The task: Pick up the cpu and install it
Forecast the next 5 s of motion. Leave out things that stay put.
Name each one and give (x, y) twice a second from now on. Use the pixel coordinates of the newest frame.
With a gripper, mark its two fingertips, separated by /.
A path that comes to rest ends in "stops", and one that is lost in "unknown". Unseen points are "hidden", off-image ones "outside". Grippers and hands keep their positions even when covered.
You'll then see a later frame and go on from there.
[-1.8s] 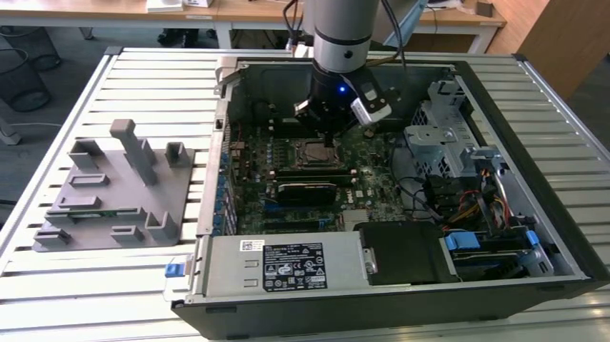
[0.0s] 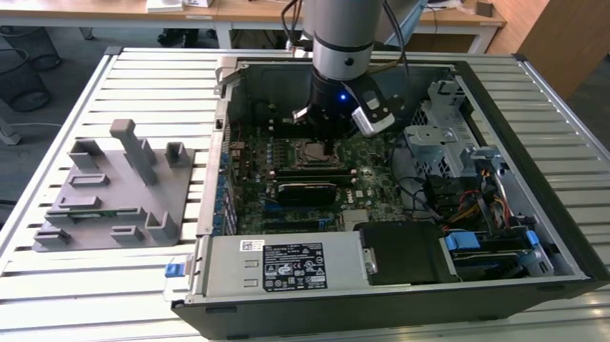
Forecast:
gripper: (325, 156)/(325, 156) (325, 154)/(325, 154) (326, 158)/(325, 158) (325, 161)/(325, 161) (322, 161)/(322, 161) (319, 162)/(318, 162) (314, 163)/(314, 163) (312, 165)/(312, 165) (312, 166)/(312, 166) (312, 167)/(312, 167) (310, 171)/(310, 171)

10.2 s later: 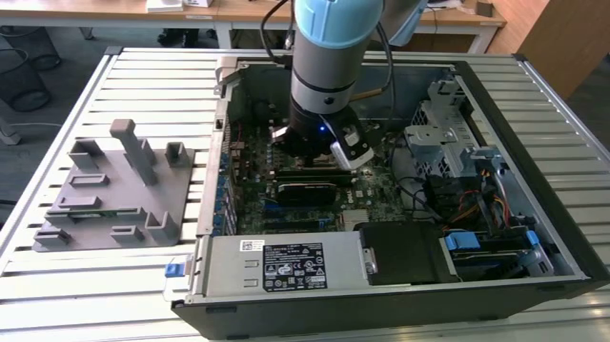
gripper: (306, 167)/(306, 167) (304, 169)/(304, 169) (303, 171)/(303, 171) (302, 172)/(302, 172) (301, 172)/(300, 172) (300, 172)/(299, 172) (298, 173)/(297, 173) stops

